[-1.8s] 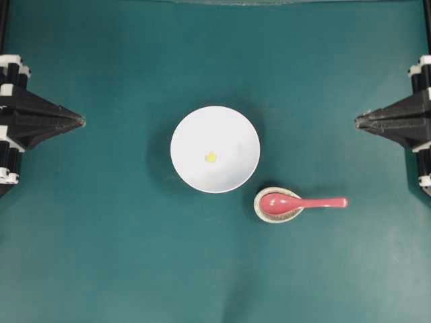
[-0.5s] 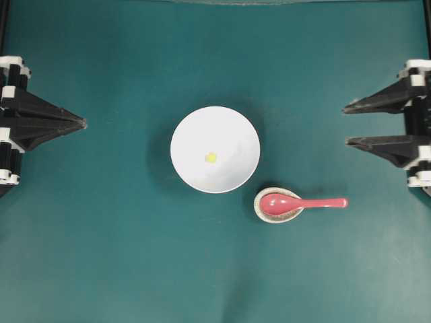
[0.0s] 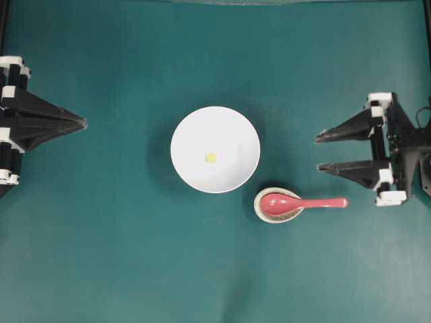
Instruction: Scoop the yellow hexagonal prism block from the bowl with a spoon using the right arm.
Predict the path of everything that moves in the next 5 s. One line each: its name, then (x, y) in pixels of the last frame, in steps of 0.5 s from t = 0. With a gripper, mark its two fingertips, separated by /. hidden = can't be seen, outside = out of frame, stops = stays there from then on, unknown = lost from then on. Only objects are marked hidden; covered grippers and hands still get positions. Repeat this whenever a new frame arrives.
robot's right gripper: (325, 179)/(321, 133) (325, 198)/(321, 155) (318, 212)/(316, 171) (315, 219)/(314, 179) (317, 223)/(315, 185) (319, 222)/(317, 184) (319, 221)/(317, 185) (318, 219)/(316, 185) (317, 219)/(315, 184) (316, 213)/(315, 189) (315, 214)/(314, 191)

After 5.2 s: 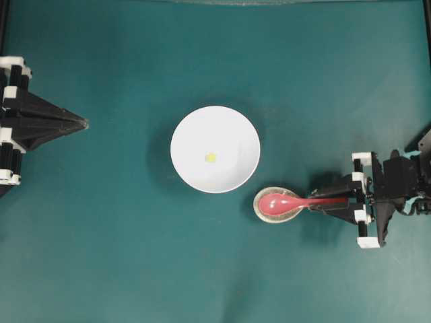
robot's right gripper: (316, 212)/(315, 189) (316, 215)/(315, 184) (317, 219)/(315, 188) (315, 215)/(314, 183) (312, 222)/(312, 184) (313, 220)/(313, 184) (312, 219)/(312, 185) (312, 217)/(312, 186) (312, 214)/(312, 189) (312, 217)/(311, 188) (312, 219)/(311, 185)

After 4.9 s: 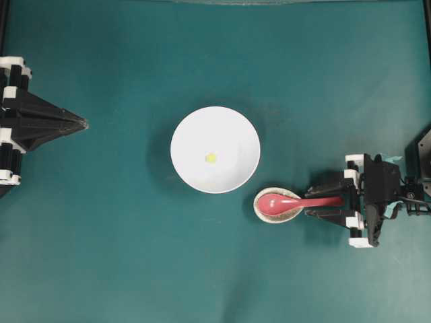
red ceramic soup spoon: (295, 203) (295, 203) (295, 203) (295, 203) (294, 204) (283, 194) (264, 173) (246, 154) stops
robot's right gripper: (312, 219)/(312, 185) (312, 219)/(312, 185) (312, 217)/(311, 186) (312, 213)/(312, 190) (313, 214)/(312, 190) (305, 204)/(304, 179) (282, 179)/(283, 154) (268, 162)/(271, 140) (256, 155)/(262, 135) stops

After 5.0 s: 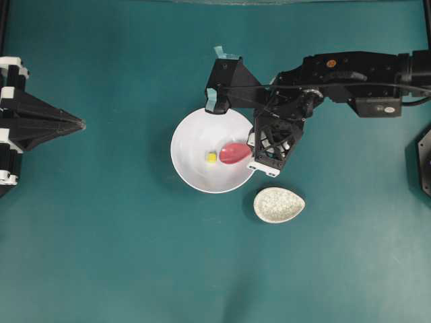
red ceramic soup spoon: (245, 151) (239, 149) (227, 146) (216, 143) (225, 146) (237, 149) (237, 152) (231, 151) (222, 149) (212, 149) (203, 145)
yellow hexagonal block: (211, 157) (210, 157) (207, 158) (206, 158) (207, 157) (207, 157) (207, 157) (206, 157) (197, 158) (187, 161) hidden
robot's right gripper: (258, 158)/(264, 137) (252, 157)/(257, 137) (239, 155)/(245, 134) (225, 150)/(231, 130) (240, 150)/(246, 128) (256, 155)/(265, 133) (253, 159)/(262, 139) (249, 158)/(257, 138) (237, 159)/(246, 139) (222, 156)/(231, 137) (215, 152)/(223, 132)

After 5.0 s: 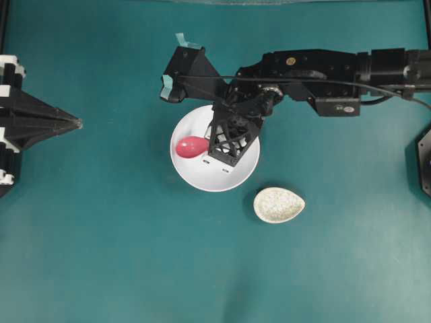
red ceramic soup spoon: (203, 145) (218, 145) (236, 145) (259, 158) (287, 189) (298, 200) (296, 199) (294, 198) (293, 205) (295, 207) (298, 203)
robot's right gripper: (214, 152)/(223, 132) (229, 146)/(238, 125) (246, 140)/(254, 123) (270, 156)/(278, 138) (300, 192)/(308, 173) (309, 200)/(316, 183) (305, 196)/(311, 180) (304, 197)/(310, 181) (298, 199)/(306, 180) (295, 203)/(307, 174) (292, 194)/(298, 158)

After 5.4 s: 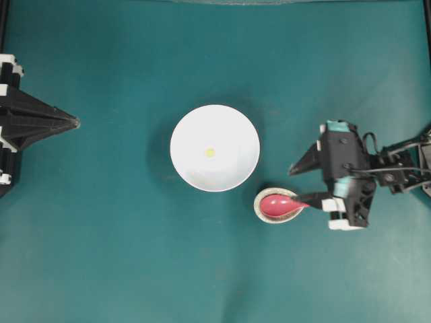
red ceramic soup spoon: (298, 203) (298, 203) (298, 203) (298, 203) (298, 203) (298, 203) (298, 203) (297, 204) (294, 195) (289, 178) (284, 163)
robot's right gripper: (296, 209)/(292, 168) (312, 216)/(303, 176) (314, 214)/(304, 177) (319, 209)/(311, 172) (315, 212)/(309, 176) (317, 221)/(310, 185) (316, 219)/(310, 188) (314, 215)/(310, 192) (314, 212)/(310, 188) (309, 192)/(306, 167) (297, 168)/(297, 142)

